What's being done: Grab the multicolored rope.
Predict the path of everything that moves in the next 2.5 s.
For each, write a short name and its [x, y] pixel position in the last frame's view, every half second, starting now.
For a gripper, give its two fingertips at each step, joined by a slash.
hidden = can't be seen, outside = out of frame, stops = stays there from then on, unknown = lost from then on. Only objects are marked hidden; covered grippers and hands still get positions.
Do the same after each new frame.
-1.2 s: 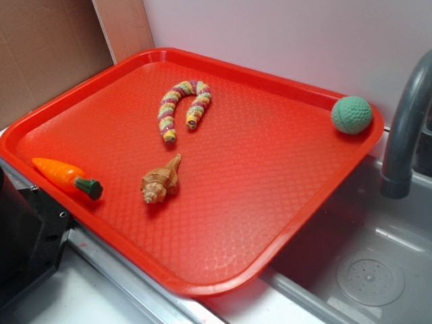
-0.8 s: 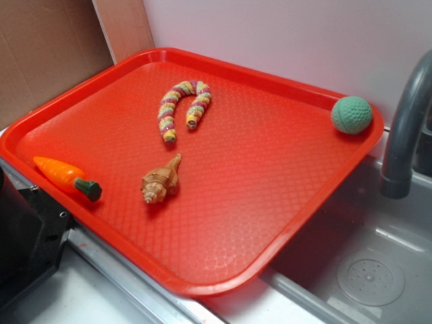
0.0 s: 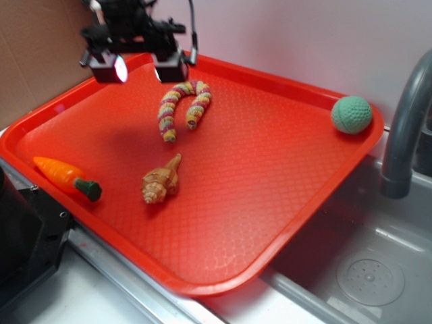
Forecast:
multicolored rope: [184, 108] [184, 108] [184, 108] [184, 109] [181, 101] [177, 93]
robot's right gripper: [119, 80]/[169, 78] [130, 89]/[178, 88] [140, 114]/[186, 122] [147, 130]/[191, 139] [159, 132]/[189, 137] [135, 76]/[154, 78]

